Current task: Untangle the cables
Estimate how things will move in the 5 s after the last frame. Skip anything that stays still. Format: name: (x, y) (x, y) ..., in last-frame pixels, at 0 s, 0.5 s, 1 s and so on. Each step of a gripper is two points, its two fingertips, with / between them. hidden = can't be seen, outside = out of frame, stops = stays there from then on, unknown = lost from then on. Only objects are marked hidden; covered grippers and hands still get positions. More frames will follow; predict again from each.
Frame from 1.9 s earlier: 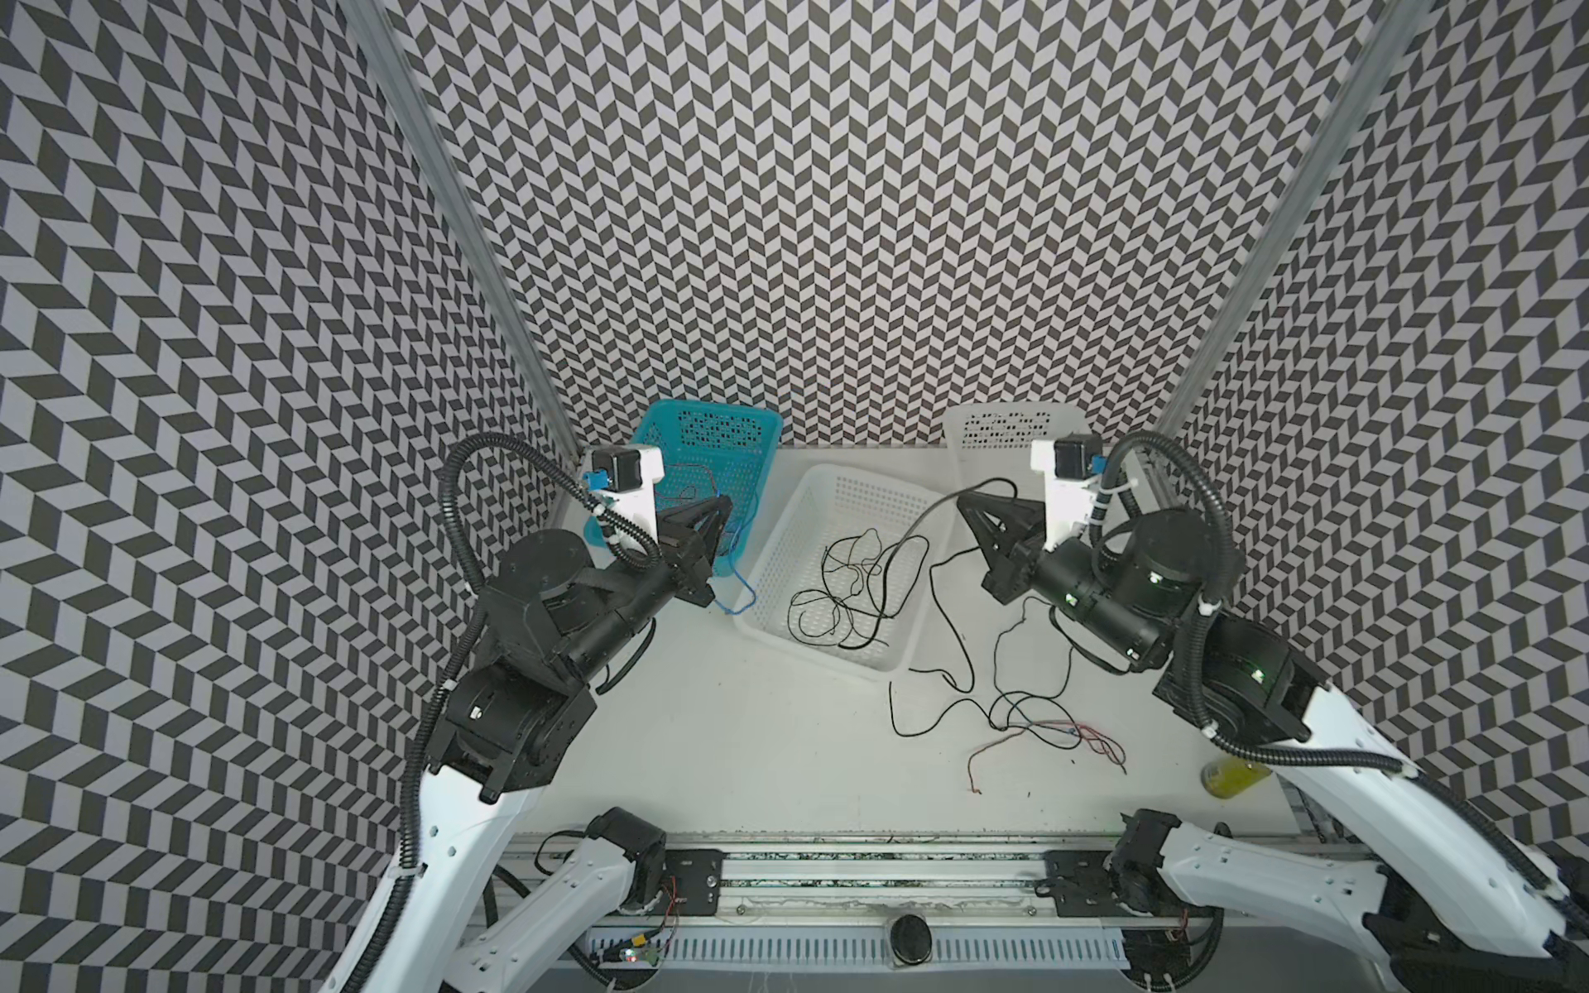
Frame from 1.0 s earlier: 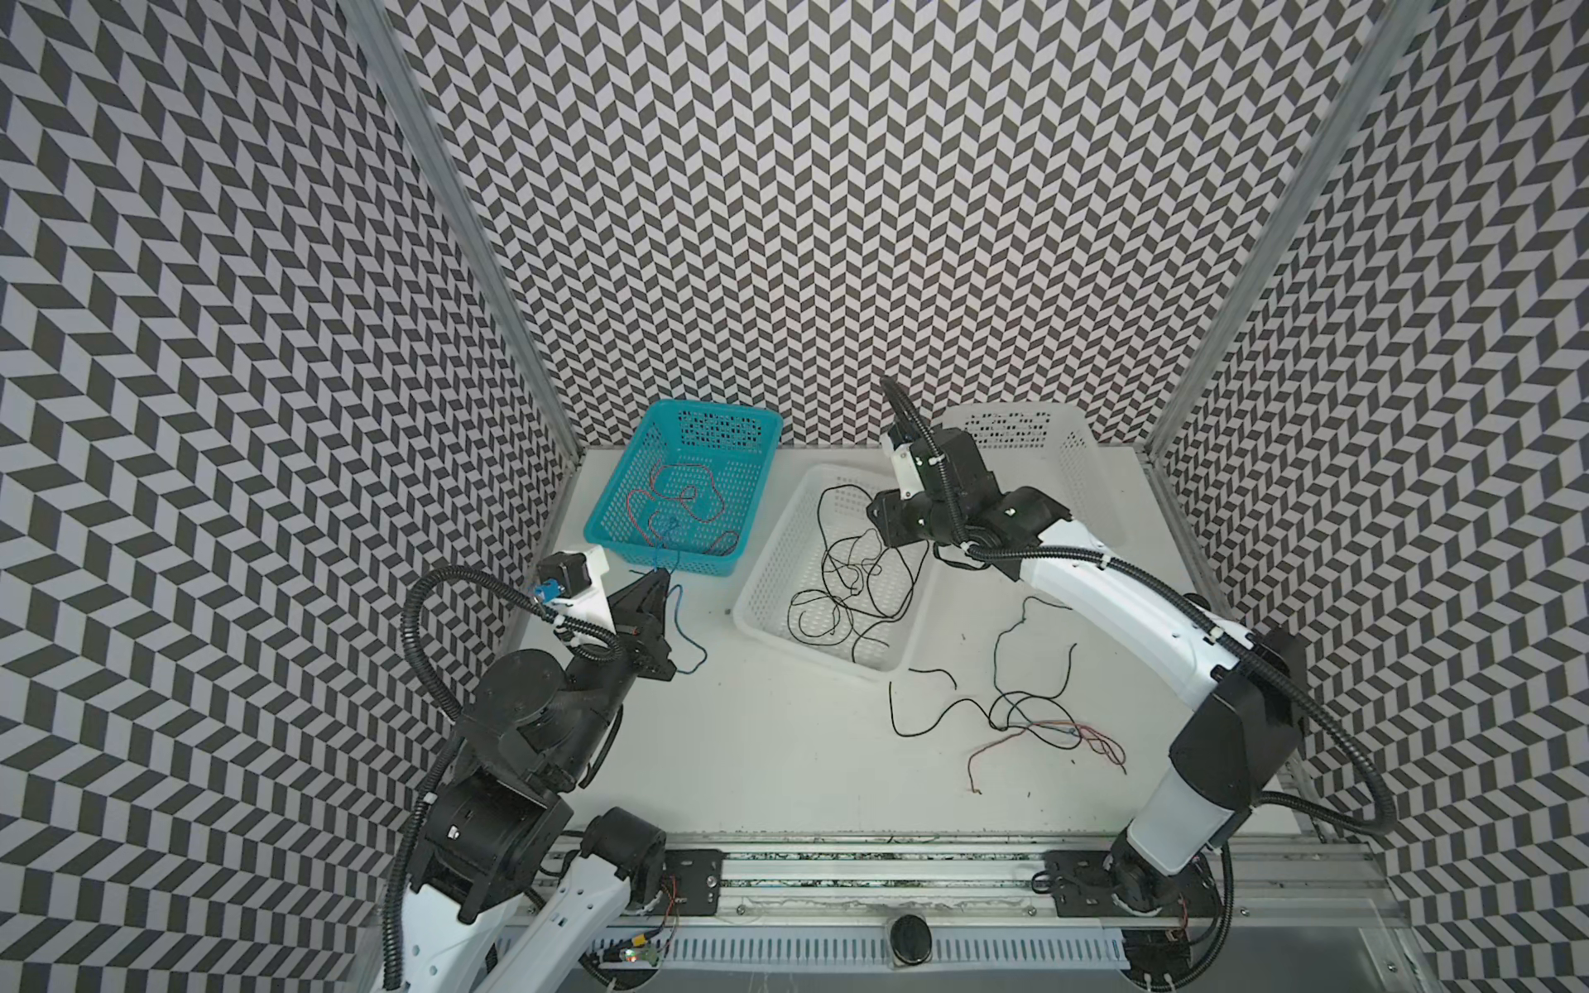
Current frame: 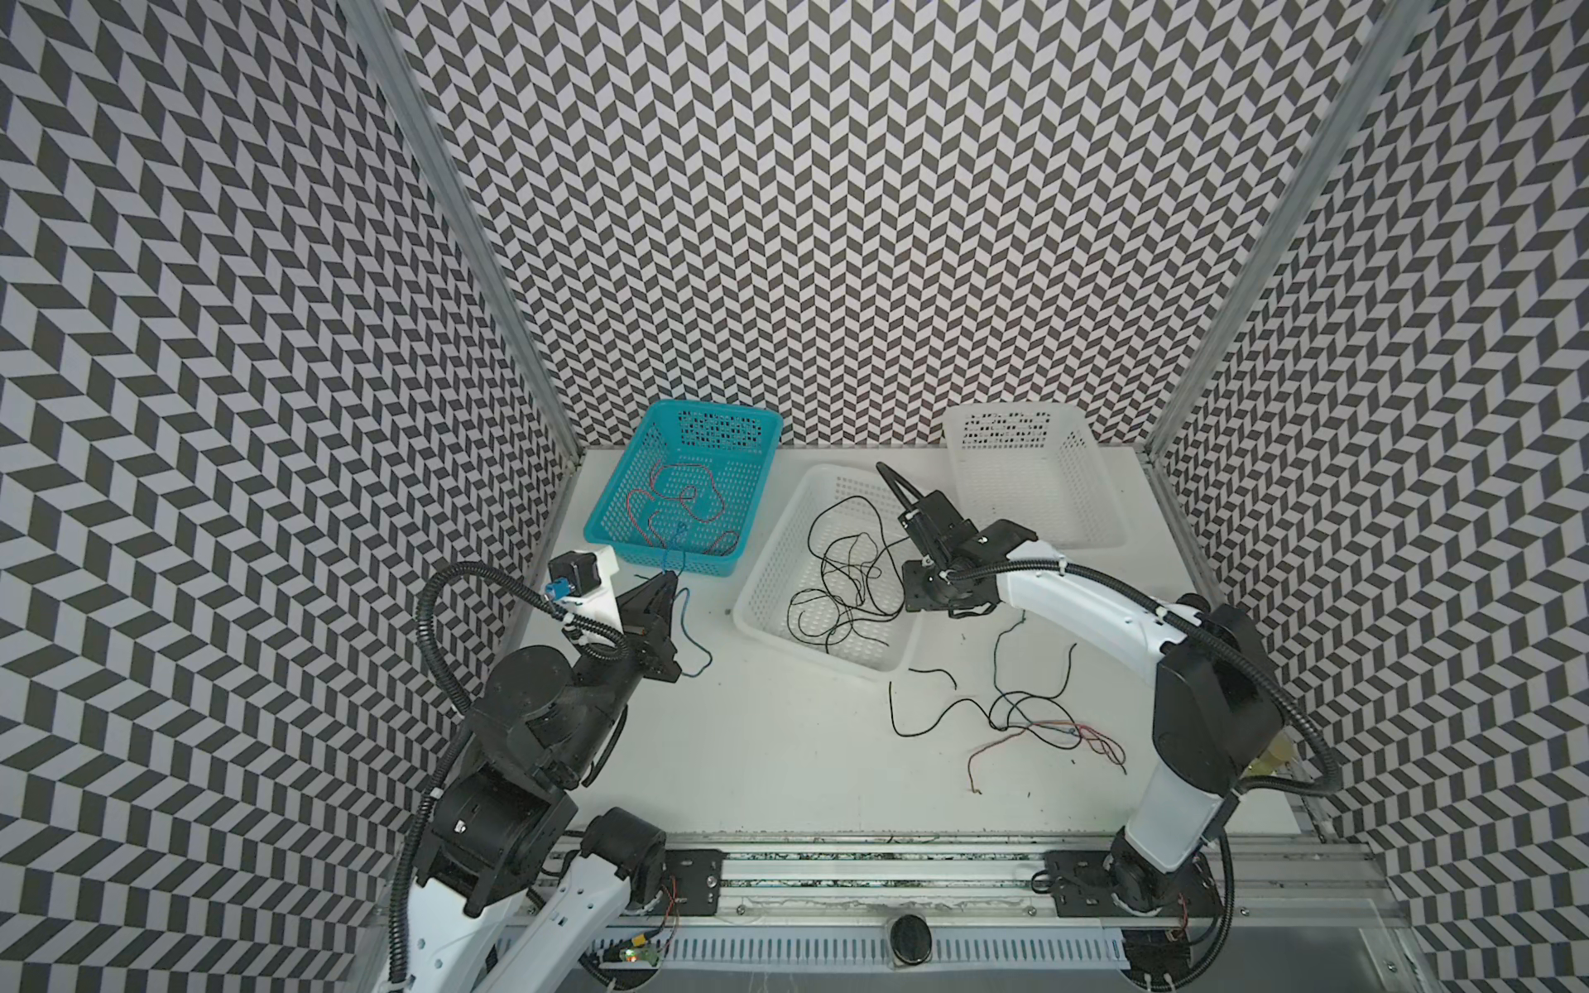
white plastic basket: (839, 564) (844, 545) (845, 517) (844, 495) stops
black cable: (862, 551) (855, 540) (850, 521) stops
blue cable: (690, 628) (693, 630) (699, 630) (713, 611) (794, 535) (948, 459) (1010, 481) (1017, 497) stops
robot's left gripper: (672, 573)/(673, 573) (675, 573)/(676, 573) (686, 571)/(687, 571) (702, 565)/(703, 566) (780, 478)/(781, 479) (979, 399)/(979, 400) (1027, 442)/(1028, 442) (1011, 454)/(1029, 459) (1003, 435)/(1039, 444) (902, 511)/(943, 523) (818, 573)/(866, 587)
robot's right gripper: (905, 586)/(935, 586) (919, 566)/(925, 567) (921, 511)/(926, 513) (916, 485)/(938, 487) (978, 442)/(1026, 448) (1126, 516)/(1194, 534) (1161, 556)/(1231, 575) (1119, 582)/(1181, 596) (1087, 603)/(1145, 616) (1004, 655)/(1049, 663) (952, 693)/(989, 690)

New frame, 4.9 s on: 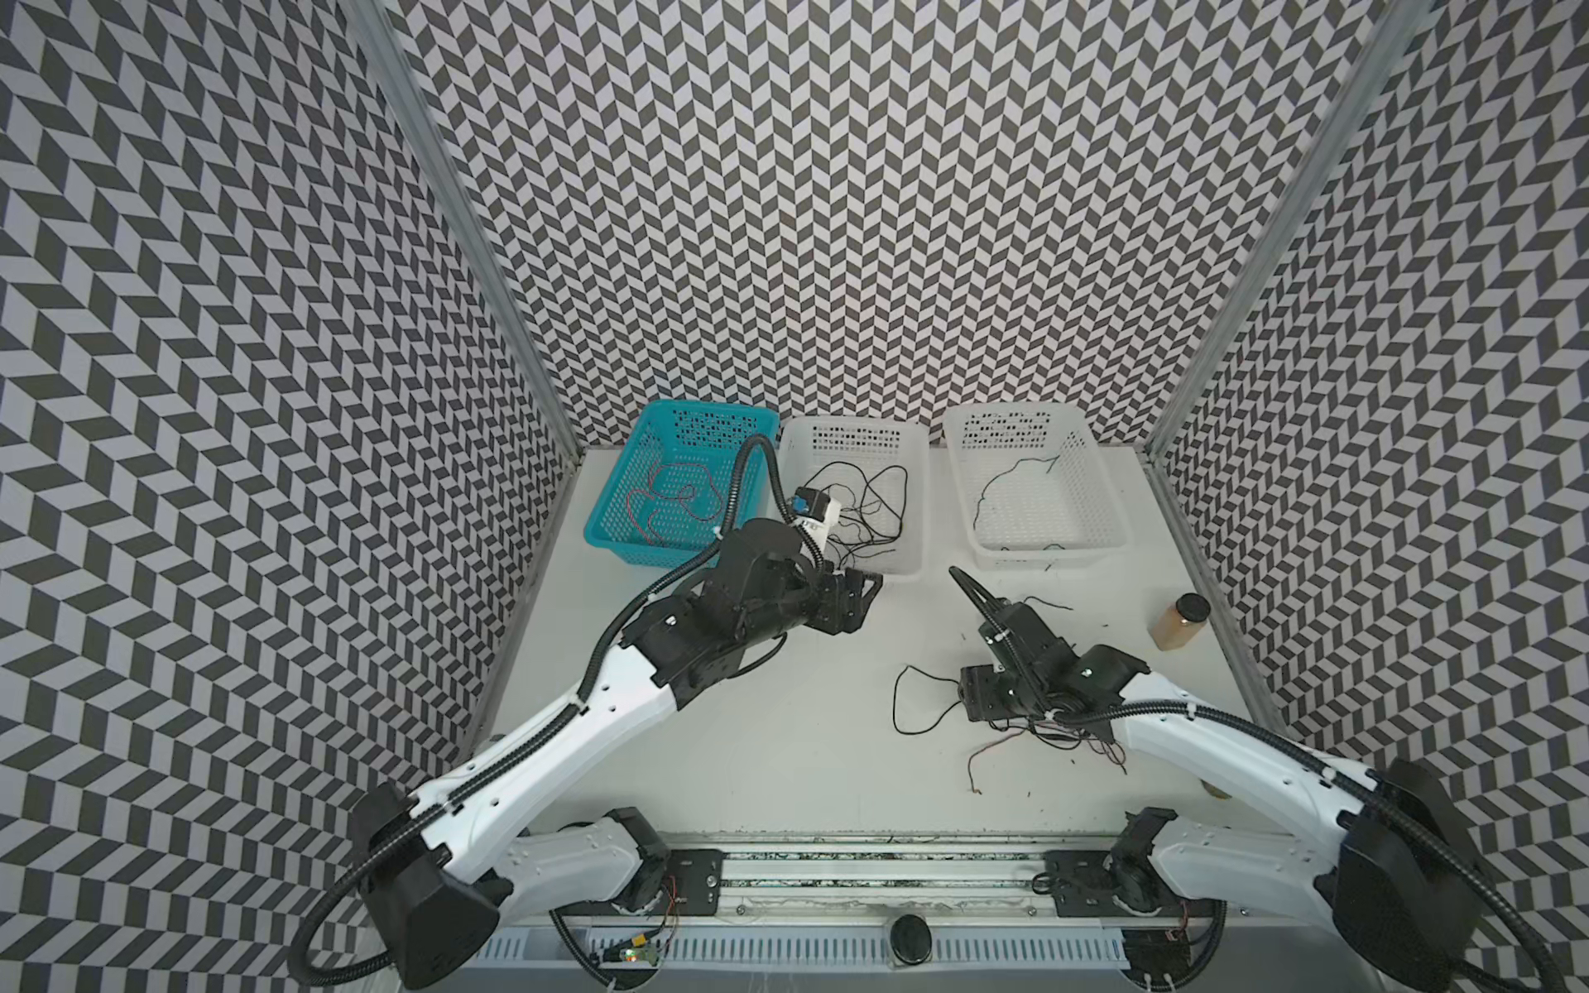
red cable: (1050, 742) (1029, 740) (920, 707) (829, 621) (854, 648) (851, 666) (862, 684) (833, 683) (796, 682) (802, 705) (802, 673)
black cable: (988, 703) (973, 689) (897, 624) (843, 575) (848, 570) (836, 577) (842, 596) (867, 581) (946, 528) (1085, 462) (1063, 482)
blue cable: (1023, 668) (1016, 670) (968, 665) (890, 618) (895, 645) (865, 654) (884, 680) (876, 688) (910, 679) (1140, 621) (1145, 643)
robot's left gripper: (834, 566)/(880, 579) (749, 609)/(800, 626) (734, 623)/(784, 640) (756, 653)/(800, 670) (791, 655)/(830, 665) (804, 648)/(839, 653) (804, 637)/(833, 637) (817, 653)/(818, 653) (784, 694)/(785, 694) (769, 712)/(770, 712) (770, 681)/(772, 681)
robot's right gripper: (952, 687)/(994, 684) (956, 698)/(956, 698) (899, 560)/(899, 560) (876, 480)/(876, 480) (868, 474)/(868, 474) (852, 486)/(852, 486) (852, 502)/(852, 502) (878, 483)/(878, 483) (1052, 372)/(1052, 371) (1259, 285)/(1260, 285) (1181, 345)/(1181, 345)

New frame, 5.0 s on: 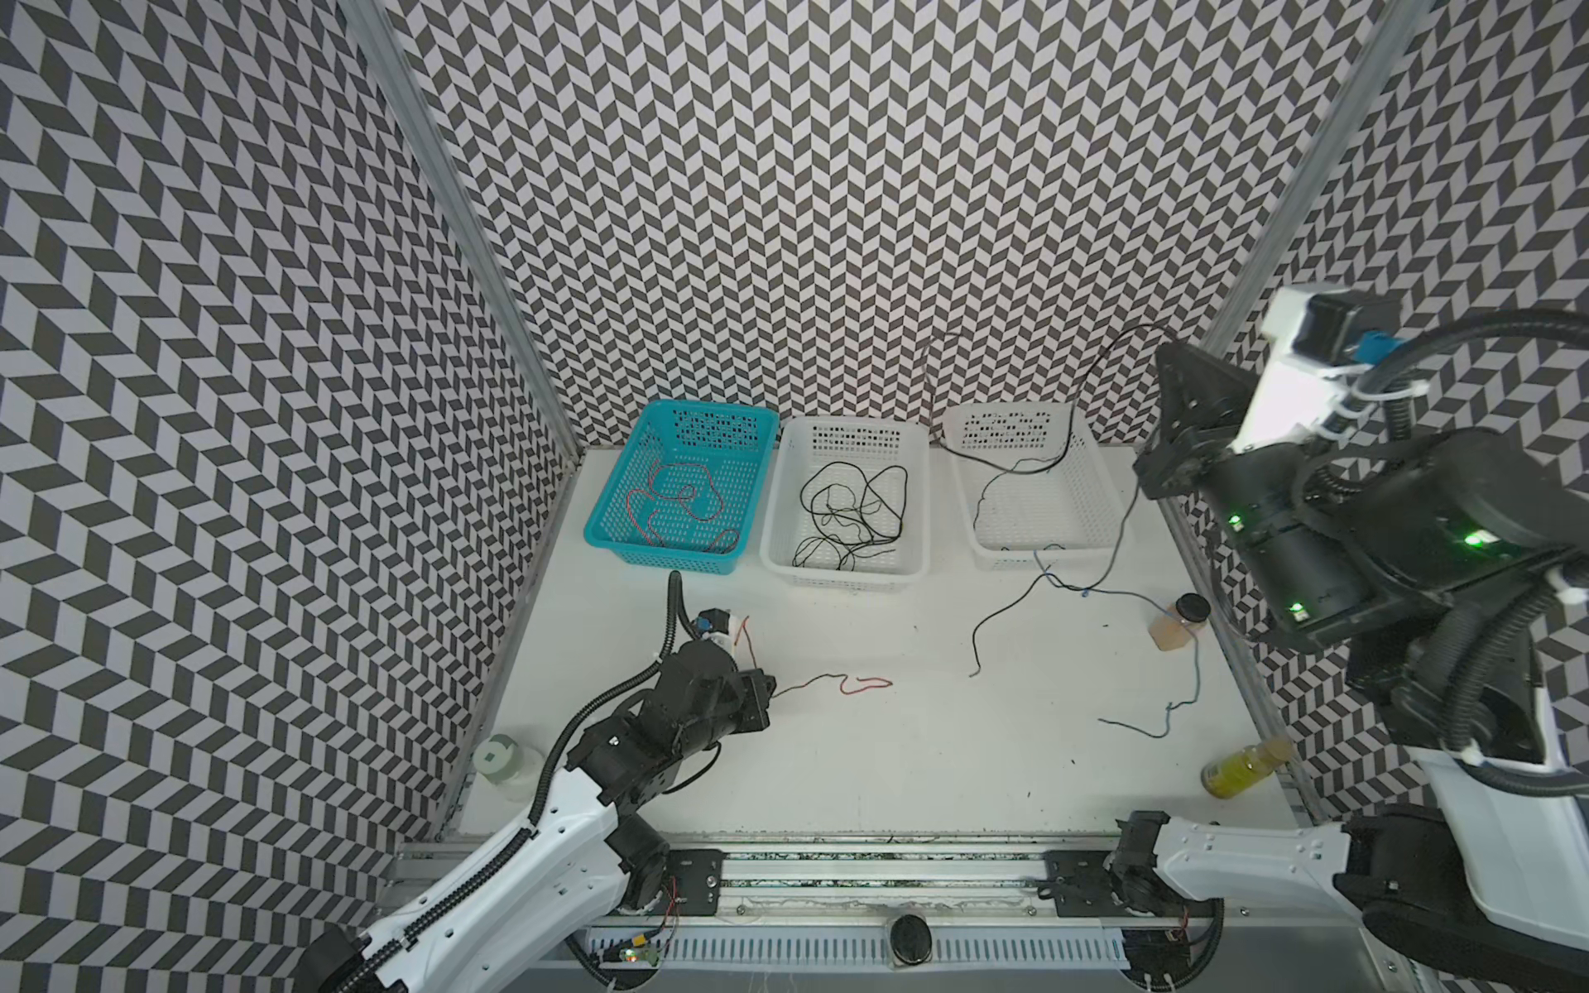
red cable: (802, 673) (760, 603) (717, 534) (695, 506) stops
black cable: (1063, 482) (1028, 518) (994, 554) (973, 571) (961, 576) (951, 567) (950, 554) (958, 539) (953, 542) (946, 556) (934, 588)
blue cable: (1145, 643) (1088, 654) (1031, 666) (1000, 667) (986, 663) (982, 662) (970, 660) (968, 659) (963, 664) (934, 670) (866, 677)
robot's left gripper: (770, 681)/(772, 681) (715, 523)/(716, 523) (692, 478)/(693, 477) (673, 499)/(678, 494) (648, 490)/(660, 475) (750, 520)/(779, 506) (867, 654)/(894, 669) (906, 693)/(929, 716) (889, 687)/(917, 713) (903, 697)/(905, 698) (856, 684)/(857, 684)
robot's right gripper: (1181, 345)/(1182, 345) (1101, 435)/(1101, 435) (1069, 447)/(1069, 447) (1052, 457)/(1052, 457) (1035, 463)/(1035, 463) (1022, 445)/(1022, 445) (1025, 425)/(1025, 425) (1033, 412)/(1033, 412) (1036, 412)/(1036, 412) (1032, 414)/(1032, 414) (1058, 444)/(1058, 444)

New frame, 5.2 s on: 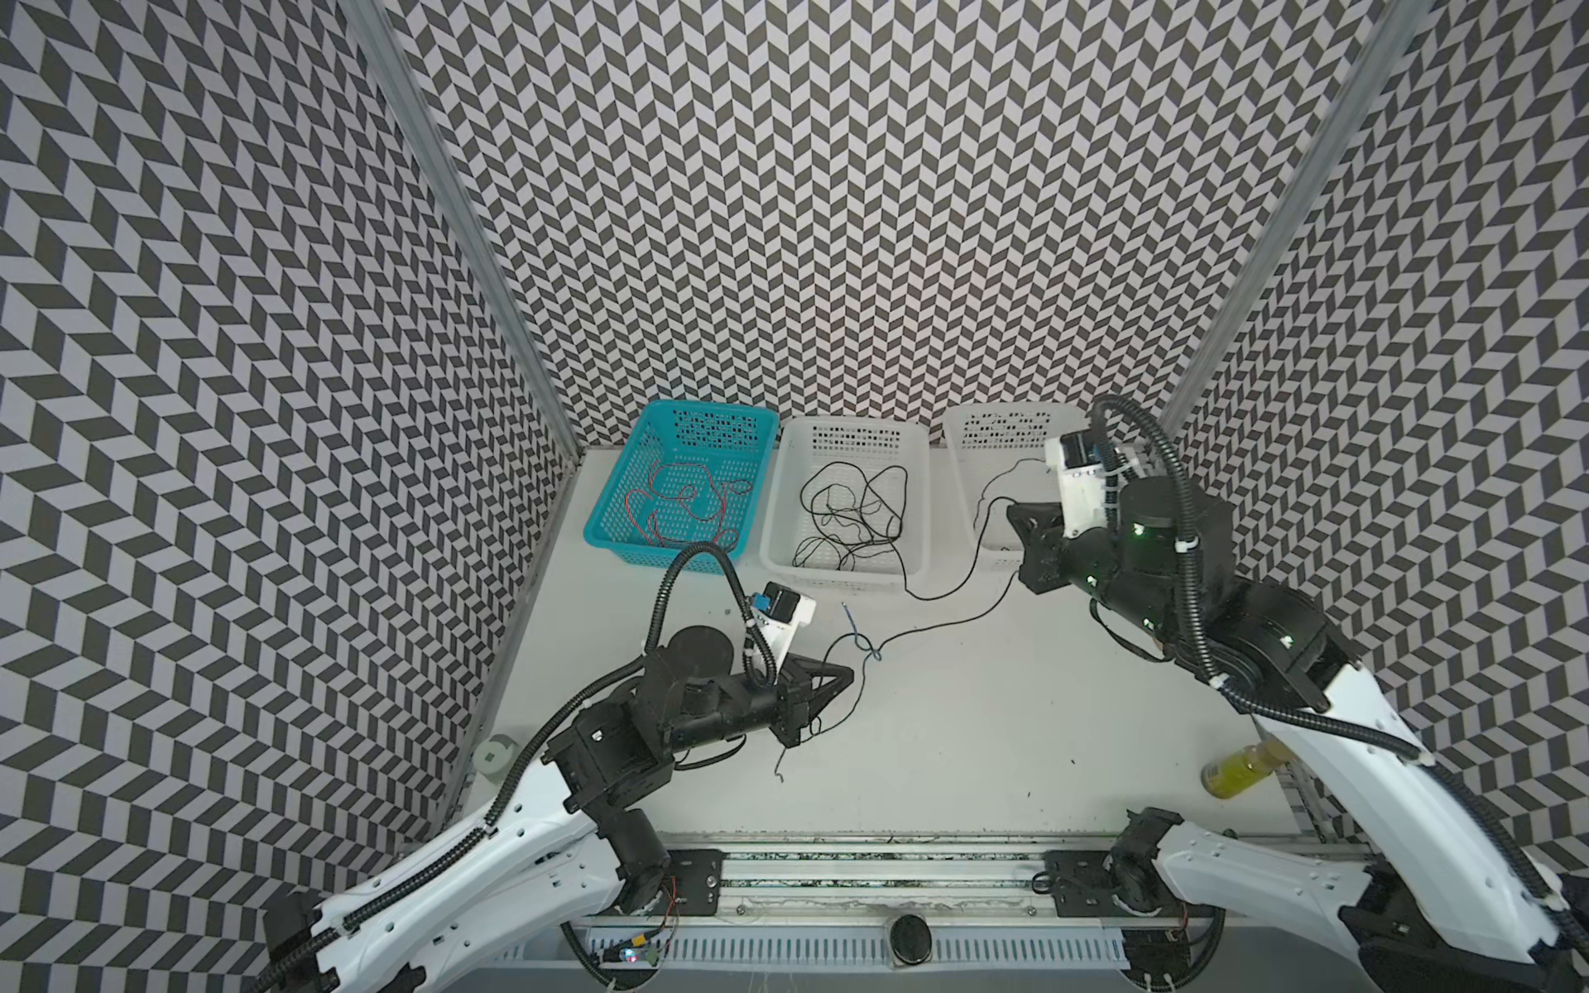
black cable: (929, 603) (891, 661) (893, 667) (892, 670) (887, 670) (828, 642) (801, 661) (737, 612) (727, 571) (755, 569) (797, 513)
blue cable: (834, 680) (817, 692) (823, 677) (841, 667) (851, 663) (867, 697) (935, 725) (1007, 696) (1050, 558) (1044, 504) (1028, 485)
robot's left gripper: (851, 674)/(852, 675) (836, 652)/(837, 652) (845, 632)/(846, 632) (845, 628)/(846, 628) (846, 628)/(847, 628) (774, 574)/(775, 575) (708, 529)/(709, 528) (664, 483)/(665, 483) (703, 473)/(704, 473) (720, 453)/(721, 453) (745, 365)/(747, 365)
robot's right gripper: (1011, 504)/(1011, 504) (952, 588)/(979, 563) (858, 687)/(877, 659) (853, 671)/(875, 646) (826, 666)/(843, 653) (865, 696)/(866, 696) (948, 759)/(948, 759) (1042, 741)/(1042, 741) (1081, 608)/(1081, 608) (1072, 493)/(1072, 493) (1071, 499)/(1077, 502)

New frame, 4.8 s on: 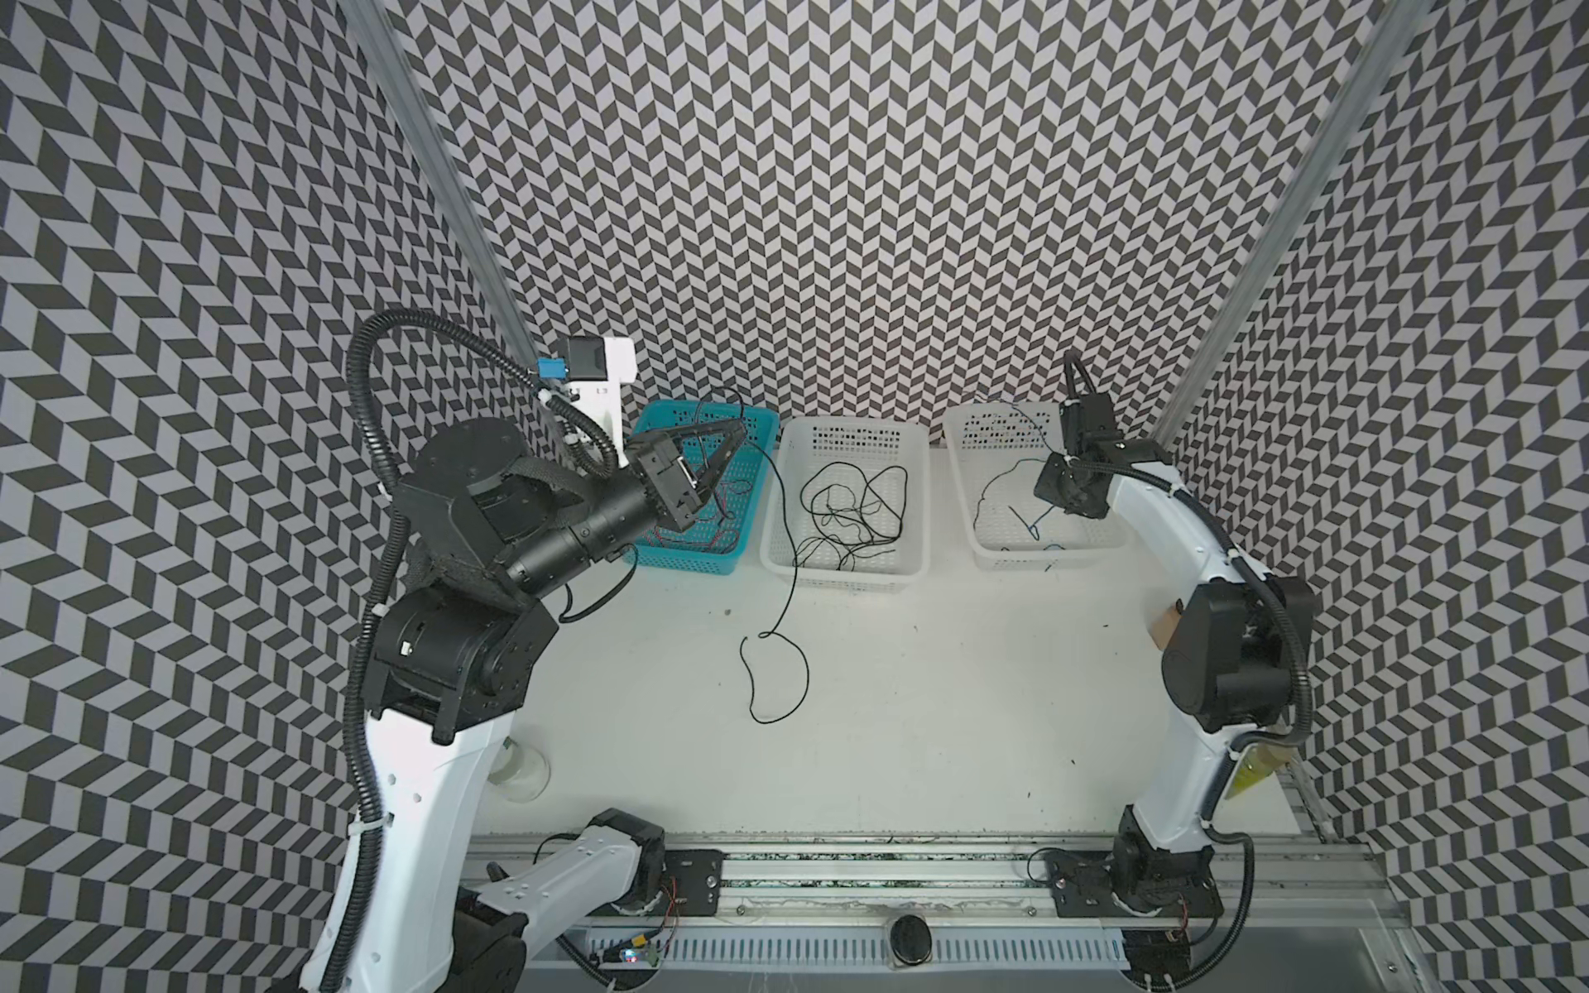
black cable: (772, 571) (824, 447) (859, 417) (839, 345) (842, 432) (849, 492) stops
robot's left gripper: (742, 426)/(743, 426) (766, 285)/(767, 285) (823, 185)/(824, 186) (806, 168)/(807, 168) (860, 297)/(860, 297) (816, 462)/(817, 462) (812, 469)/(845, 465) (751, 481)/(810, 477) (624, 594)/(688, 576) (615, 603)/(673, 587) (624, 585)/(683, 573)
robot's right gripper: (1069, 489)/(1070, 489) (1065, 499)/(1089, 510) (1066, 482)/(1099, 498) (1051, 462)/(1088, 476) (1037, 477)/(1080, 487) (1080, 542)/(1142, 555) (1062, 567)/(1133, 580) (1073, 570)/(1146, 582) (1061, 587)/(1126, 596) (1039, 585)/(1100, 588) (1041, 579)/(1102, 583)

